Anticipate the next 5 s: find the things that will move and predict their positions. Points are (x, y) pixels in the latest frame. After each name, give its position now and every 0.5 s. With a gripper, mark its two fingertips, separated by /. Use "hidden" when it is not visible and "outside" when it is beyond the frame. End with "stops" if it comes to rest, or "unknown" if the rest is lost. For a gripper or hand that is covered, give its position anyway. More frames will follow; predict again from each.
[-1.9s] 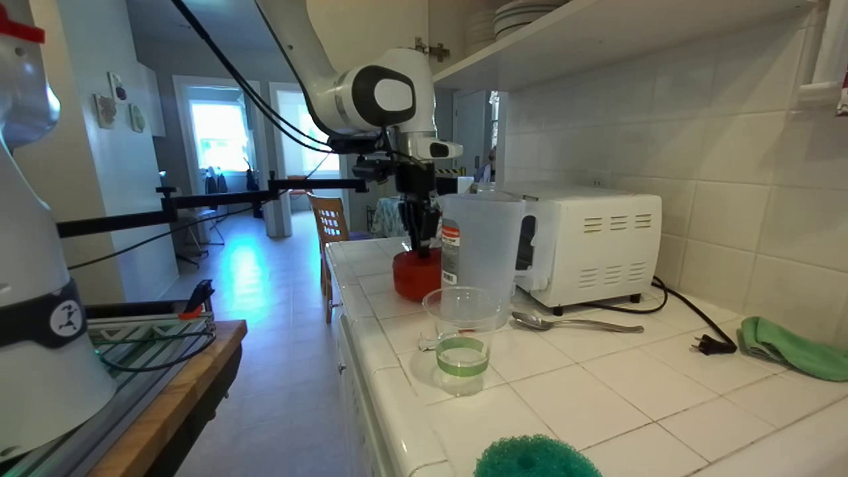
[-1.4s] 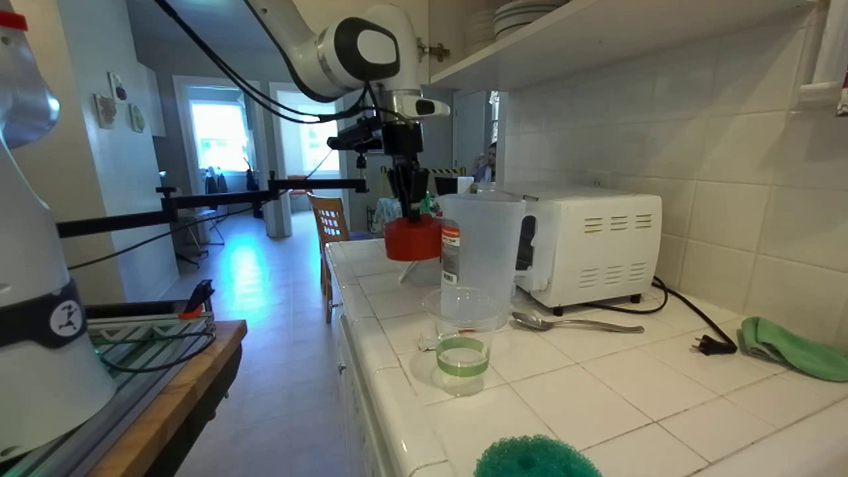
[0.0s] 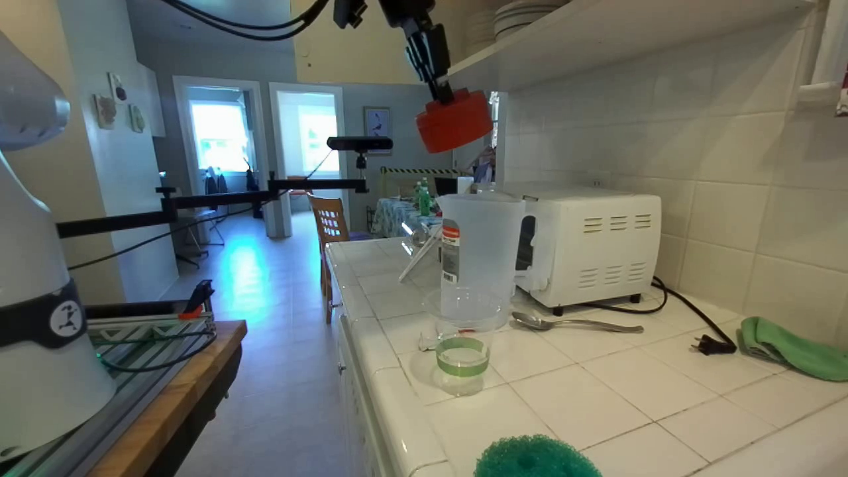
red pitcher lid: (454, 121) (469, 138) (481, 151) (485, 164) (482, 174) (481, 180) (482, 185) stops
gripper: (449, 101)/(443, 102) (467, 114)/(462, 114) (476, 134)/(472, 132) (483, 144)/(478, 142) (478, 153)/(474, 150) (477, 154)/(469, 148) (477, 150)/(467, 143) (479, 161)/(474, 157) (478, 163)/(478, 163) (479, 165)/(475, 161) (485, 168)/(475, 159)

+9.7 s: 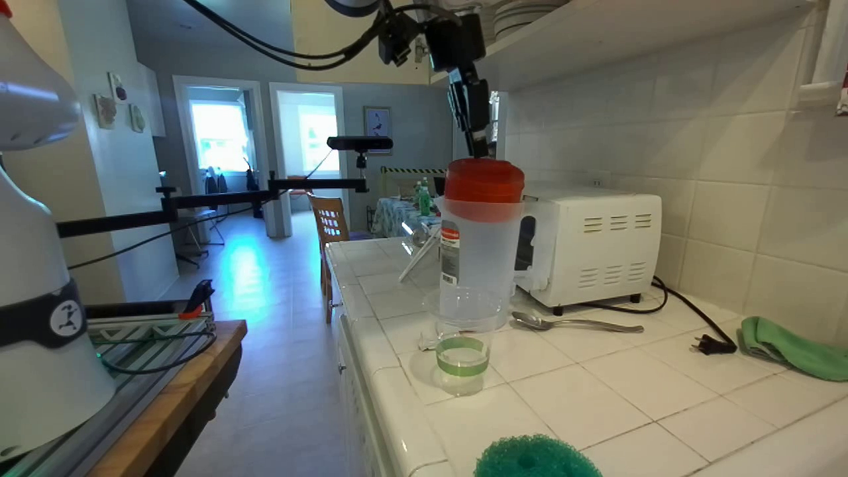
gripper: (483, 156)/(478, 155) (486, 154)/(474, 152) (488, 160)/(473, 156) (496, 171)/(486, 168) (498, 169)/(492, 167) (498, 161)/(492, 159) (493, 160)/(487, 159) (495, 161)/(488, 161) (494, 163)/(487, 164) (488, 167)/(483, 165) (485, 153)/(481, 150)

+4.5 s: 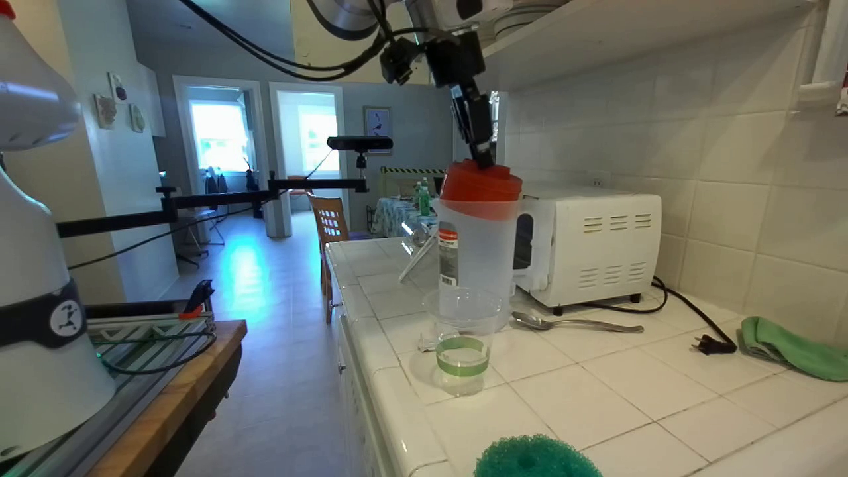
gripper: (488, 167)/(483, 165) (485, 154)/(481, 151) (484, 147)/(478, 141) (490, 144)/(484, 133) (488, 158)/(483, 145) (494, 169)/(492, 162) (498, 170)/(496, 165) (494, 155)/(492, 151) (494, 157)/(489, 154) (500, 159)/(494, 158) (492, 168)/(484, 166)

